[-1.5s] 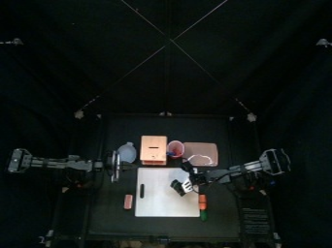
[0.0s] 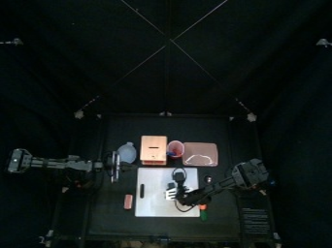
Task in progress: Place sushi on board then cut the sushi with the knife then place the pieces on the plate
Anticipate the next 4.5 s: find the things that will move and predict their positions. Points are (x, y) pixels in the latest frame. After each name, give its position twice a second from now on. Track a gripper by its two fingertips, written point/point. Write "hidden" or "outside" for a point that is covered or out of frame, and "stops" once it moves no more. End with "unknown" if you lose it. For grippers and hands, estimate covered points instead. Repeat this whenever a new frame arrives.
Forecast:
robot's right gripper: (171, 190)/(182, 188) (168, 188)/(179, 183) (172, 179)/(181, 169) (179, 162)/(184, 151) (178, 161)/(180, 148) (177, 160)/(179, 147) (178, 158)/(178, 147) stops

